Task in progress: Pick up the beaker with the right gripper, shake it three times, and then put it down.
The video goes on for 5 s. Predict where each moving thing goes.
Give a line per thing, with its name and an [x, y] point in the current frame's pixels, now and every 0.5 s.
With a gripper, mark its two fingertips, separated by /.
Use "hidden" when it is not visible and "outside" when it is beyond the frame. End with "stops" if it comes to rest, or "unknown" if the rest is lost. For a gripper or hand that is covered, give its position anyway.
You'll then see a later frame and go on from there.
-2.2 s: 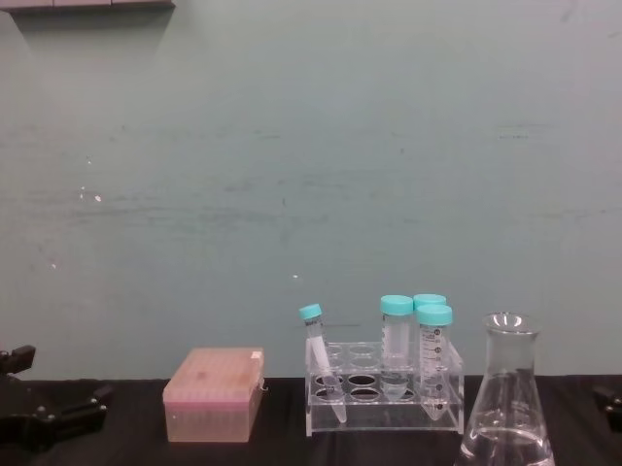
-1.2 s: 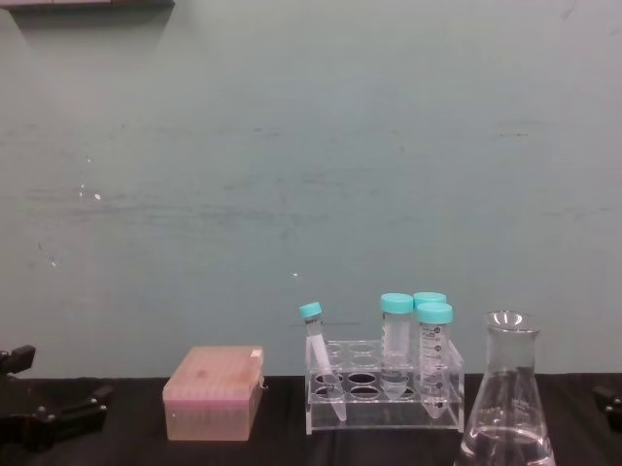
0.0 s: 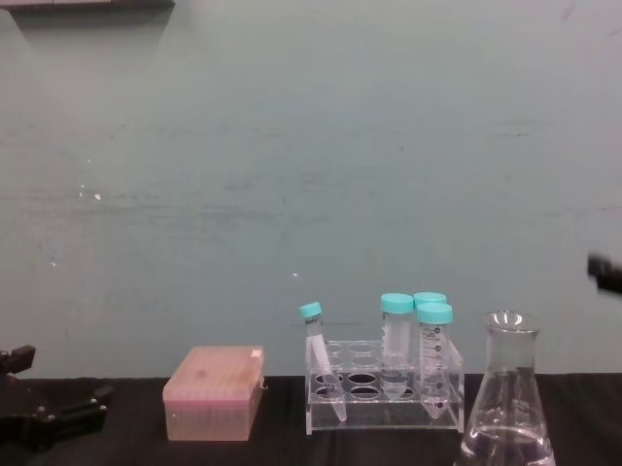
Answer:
robot's right gripper: [590, 280]/outside [525, 245]/[585, 231] [511, 334]/[566, 310] [499, 379]/[555, 358] [476, 392]/[535, 373] [453, 382]/[517, 366] [454, 380]/[521, 365] [452, 383]/[518, 368] [456, 381]/[513, 368] [470, 377]/[500, 370] [470, 377]/[500, 370]

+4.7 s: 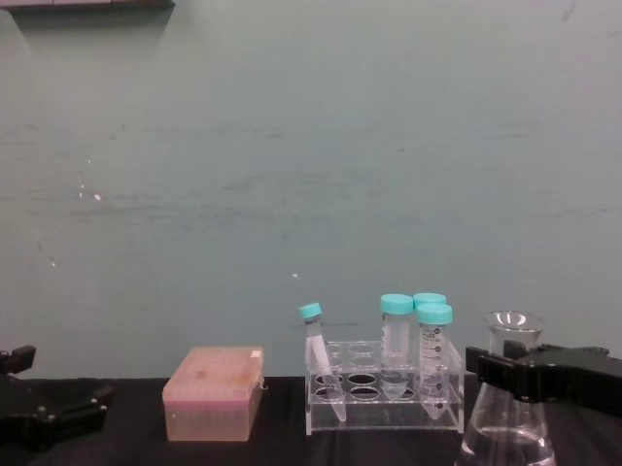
clear conical flask with liquid: [508, 421] [510, 418] [487, 348] [458, 319] [452, 319] [478, 316] [512, 312] [536, 313] [519, 333] [508, 346] [506, 346]
robot's right gripper: [470, 377]/[500, 370] [474, 369]/[505, 363] [458, 283]/[488, 278] [452, 229]/[474, 254] [475, 240]/[489, 275] [497, 246]/[528, 234] [488, 282]/[508, 247] [470, 270]/[498, 251] [464, 287]/[494, 280] [466, 293]/[496, 286] [465, 293]/[495, 286]

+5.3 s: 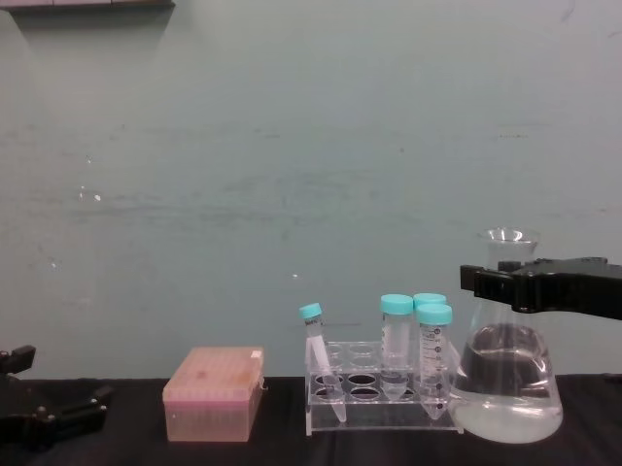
clear conical flask with liquid: [506, 346] [446, 336] [437, 318] [535, 325] [558, 325] [530, 327] [503, 343] [501, 350] [502, 350] [474, 348] [431, 347]
robot's right gripper: [465, 293]/[495, 286] [453, 258]/[474, 286] [469, 253]/[483, 289] [484, 278]/[513, 265] [493, 313]/[510, 278] [480, 290]/[504, 268] [457, 293]/[486, 285] [458, 299]/[486, 291] [458, 298]/[486, 289] [452, 292]/[480, 297] [443, 270]/[456, 307]

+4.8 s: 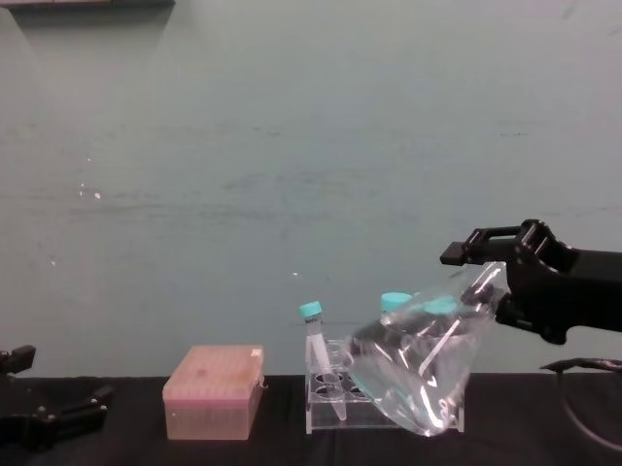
clear conical flask with liquid: [431, 347] [431, 348] [521, 336] [564, 326] [556, 326] [525, 328] [514, 331] [515, 333] [527, 339] [559, 354] [551, 365]
robot's right gripper: [445, 271]/[461, 305] [447, 274]/[464, 307] [482, 286]/[509, 270] [502, 318]/[516, 283] [504, 316]/[518, 280] [474, 273]/[501, 267] [475, 278]/[502, 273] [474, 279]/[502, 273] [475, 280]/[503, 274] [519, 303]/[547, 297] [514, 314]/[540, 307]

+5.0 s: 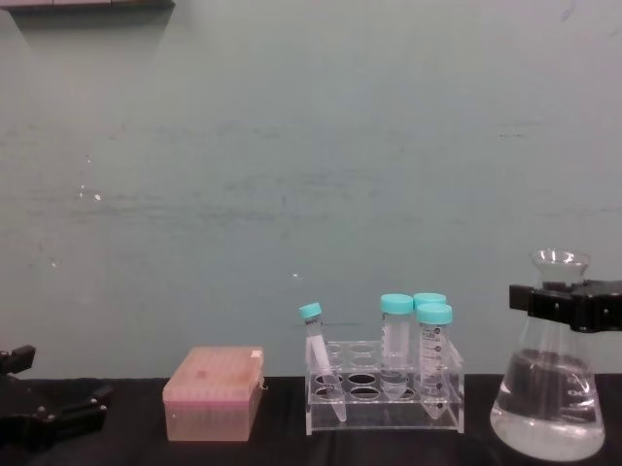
clear conical flask with liquid: [551, 365] [547, 379] [534, 387] [524, 395] [522, 401] [519, 403] [521, 405] [523, 408] [519, 412] [514, 414] [511, 417]
robot's right gripper: [514, 314]/[540, 307] [507, 329]/[532, 322] [494, 339]/[520, 332] [485, 344]/[511, 337] [483, 350]/[509, 344] [480, 351]/[506, 345] [482, 354]/[508, 347] [484, 357]/[510, 351] [480, 361]/[506, 355] [476, 364]/[502, 357] [471, 367]/[497, 360]

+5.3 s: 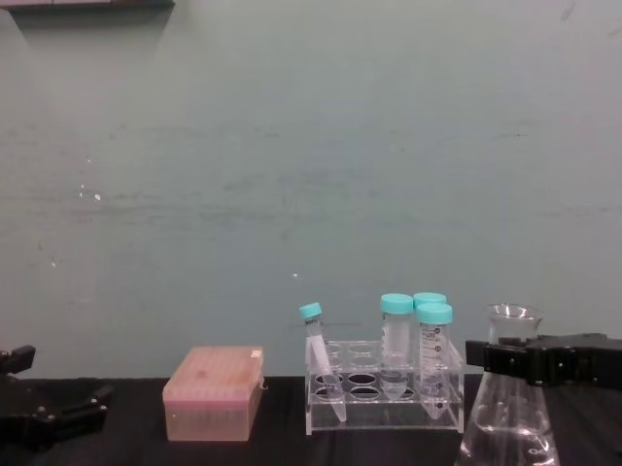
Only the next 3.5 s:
robot's right gripper: [470, 369]/[496, 362] [472, 368]/[497, 362] [471, 370]/[496, 364] [471, 370]/[497, 364] [458, 373]/[508, 360] [456, 366]/[512, 350] [473, 270]/[530, 261] [604, 273]/outside

